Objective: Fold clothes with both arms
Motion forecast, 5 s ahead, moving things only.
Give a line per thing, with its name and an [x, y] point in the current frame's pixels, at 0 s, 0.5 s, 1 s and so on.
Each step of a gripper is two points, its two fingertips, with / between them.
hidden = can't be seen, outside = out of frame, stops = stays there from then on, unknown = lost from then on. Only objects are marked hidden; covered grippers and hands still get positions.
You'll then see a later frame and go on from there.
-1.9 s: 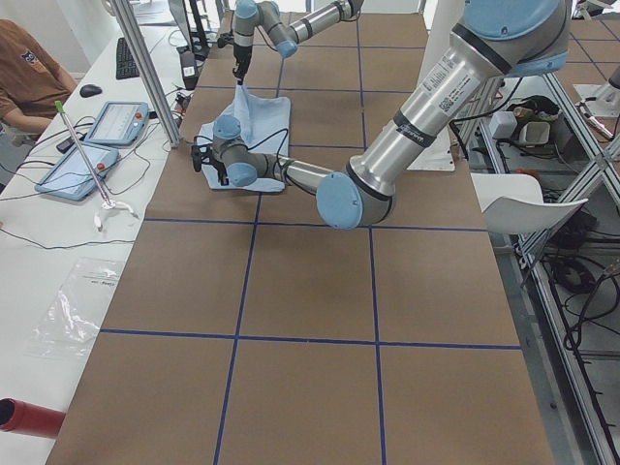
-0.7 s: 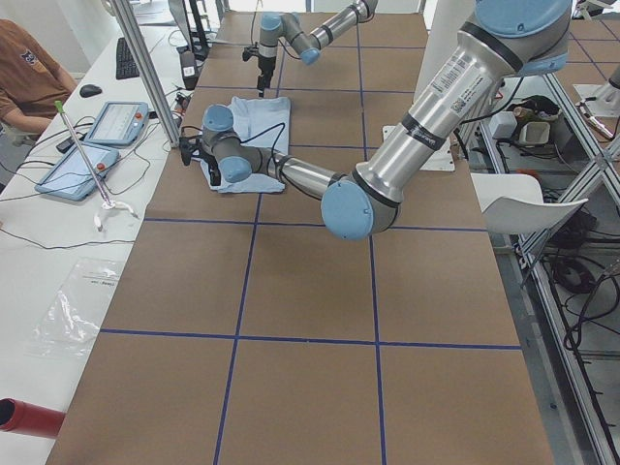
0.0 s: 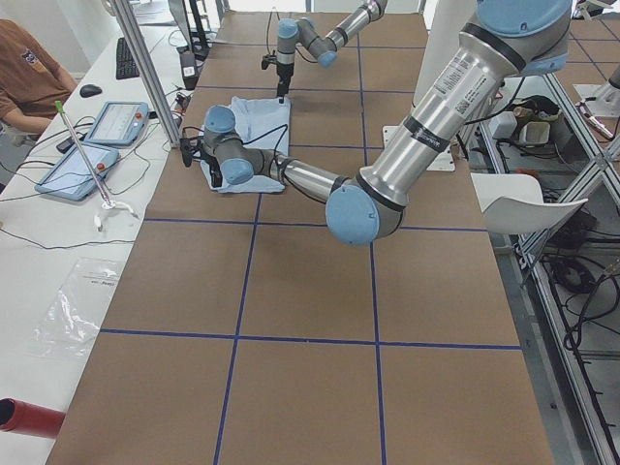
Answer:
light blue shirt: [249, 144] [254, 141] [259, 138] [270, 133] [300, 122] [329, 112] [334, 112] stops
robot's left gripper: [215, 185]/[212, 162] [215, 185]/[212, 162] [215, 189]/[212, 166] [218, 186]/[215, 163] [222, 183]/[219, 159] [228, 180]/[225, 156] [237, 172]/[235, 148] [281, 159]/[277, 137] [309, 150]/[303, 132] [314, 154]/[308, 139] [317, 158]/[312, 144]
robot's right gripper: [283, 104]/[287, 95] [288, 105]/[289, 100] [291, 100]/[291, 100] [313, 87]/[313, 87] [359, 77]/[359, 77] [401, 81]/[401, 81] [400, 87]/[397, 82] [364, 83]/[364, 77] [341, 76]/[343, 72] [337, 75]/[339, 71] [336, 75]/[338, 71]

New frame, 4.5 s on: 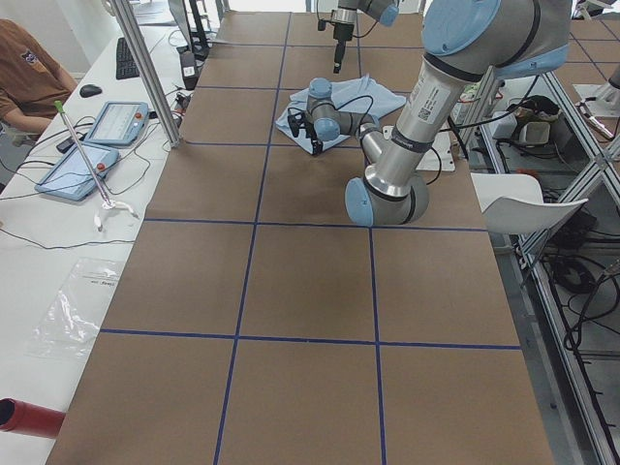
light blue shirt: [334, 112] [334, 112] [334, 112] [326, 118] [315, 125] [304, 132] [290, 136] [287, 138] stops
robot's left gripper: [315, 155]/[309, 139] [318, 158]/[312, 144] [317, 153]/[316, 150] [318, 148]/[318, 148] [291, 153]/[291, 153] [251, 159]/[251, 158] [224, 153]/[223, 152] [216, 147]/[216, 147] [212, 151]/[213, 134] [228, 166]/[229, 144] [240, 169]/[243, 148]
robot's right gripper: [337, 75]/[338, 71] [336, 75]/[338, 71] [334, 74]/[337, 70] [333, 74]/[335, 70] [329, 74]/[332, 70] [326, 76]/[329, 72] [324, 80]/[327, 75] [322, 81]/[326, 76] [317, 91]/[321, 85] [317, 110]/[318, 99] [331, 125]/[327, 112]

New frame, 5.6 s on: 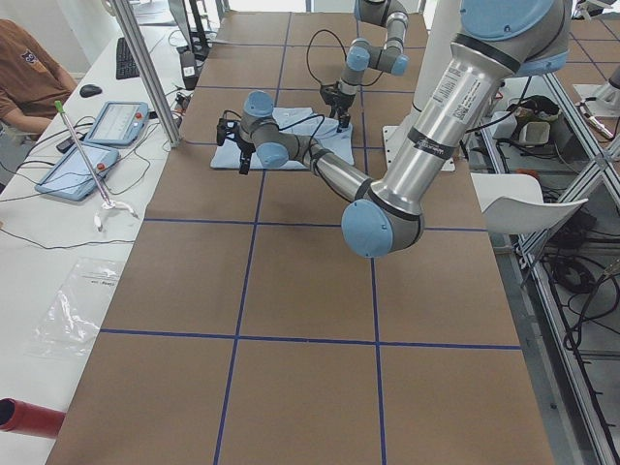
robot's left gripper: [242, 173]/[245, 152] [243, 173]/[245, 151] [243, 171]/[245, 150] [242, 164]/[245, 143] [242, 163]/[245, 142] [242, 166]/[245, 144] [242, 169]/[245, 148] [242, 169]/[245, 148] [244, 167]/[247, 146] [249, 163]/[251, 142] [251, 158]/[253, 137]
robot's right gripper: [339, 133]/[332, 119] [339, 135]/[333, 121] [334, 130]/[328, 116] [334, 110]/[328, 96] [323, 99]/[318, 86] [302, 117]/[297, 103] [297, 128]/[292, 113] [299, 128]/[293, 113] [295, 121]/[288, 106] [285, 99]/[279, 85] [280, 92]/[274, 79]

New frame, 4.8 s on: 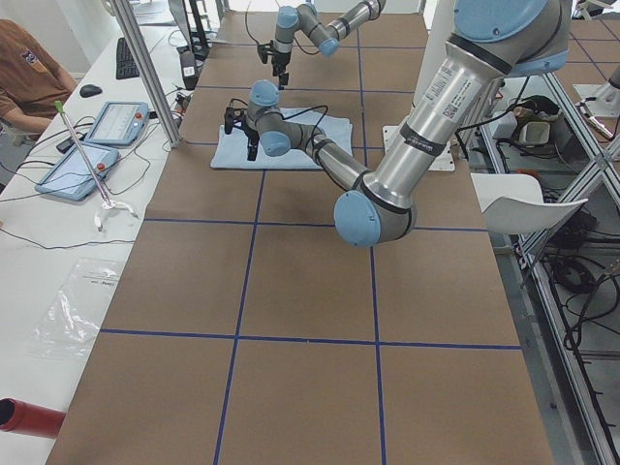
robot's left gripper: [250, 160]/[252, 138] [252, 157]/[254, 135] [253, 150]/[255, 129] [252, 147]/[256, 125] [253, 145]/[256, 124] [253, 146]/[256, 124] [259, 144]/[261, 122] [293, 154]/[293, 132] [341, 162]/[337, 142] [352, 170]/[348, 155] [350, 170]/[346, 157]
robot's right gripper: [282, 91]/[276, 78] [274, 99]/[268, 87] [271, 115]/[265, 102] [276, 126]/[269, 113] [272, 122]/[266, 109] [260, 109]/[256, 96] [263, 104]/[259, 92] [284, 91]/[281, 82] [311, 85]/[310, 78] [318, 87]/[318, 80] [319, 87]/[319, 80]

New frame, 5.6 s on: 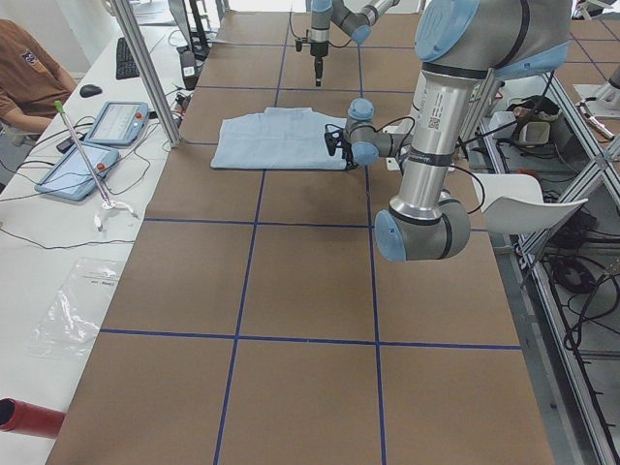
robot's right gripper: [319, 88]/[319, 80] [319, 88]/[319, 80] [319, 89]/[319, 81] [325, 100]/[328, 92] [335, 119]/[343, 109] [339, 127]/[349, 117] [343, 131]/[352, 120] [344, 132]/[353, 121] [344, 133]/[353, 122] [345, 134]/[352, 125] [345, 133]/[350, 127]

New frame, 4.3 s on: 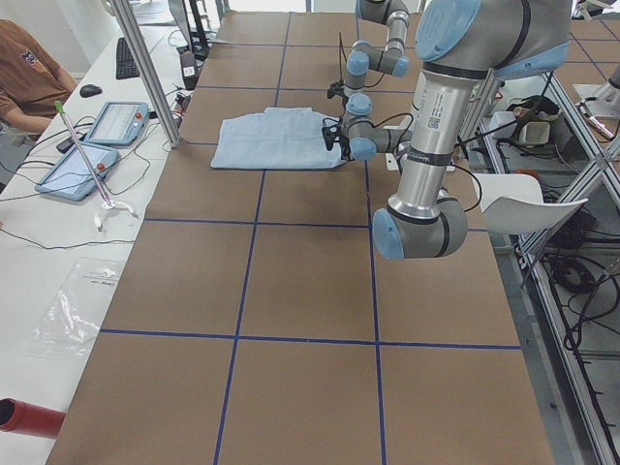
light blue shirt: [283, 140] [283, 140] [282, 140] [282, 140] [286, 138] [297, 139] [313, 141] [314, 143] [308, 144] [303, 146] [299, 147]
robot's left gripper: [343, 159]/[343, 159] [343, 159]/[343, 158] [342, 159]/[342, 159] [342, 157]/[341, 157] [349, 147]/[349, 147] [369, 135]/[369, 134] [388, 127]/[388, 127] [370, 131]/[370, 131] [336, 131]/[336, 130] [309, 134]/[309, 133] [290, 138]/[290, 138]
robot's right gripper: [344, 134]/[352, 123] [345, 134]/[351, 126] [346, 132]/[349, 129] [346, 130]/[347, 130] [349, 124]/[350, 123] [365, 113]/[365, 113] [379, 108]/[380, 108] [359, 111]/[359, 111] [333, 108]/[333, 107] [307, 107]/[308, 107] [287, 113]/[287, 113]

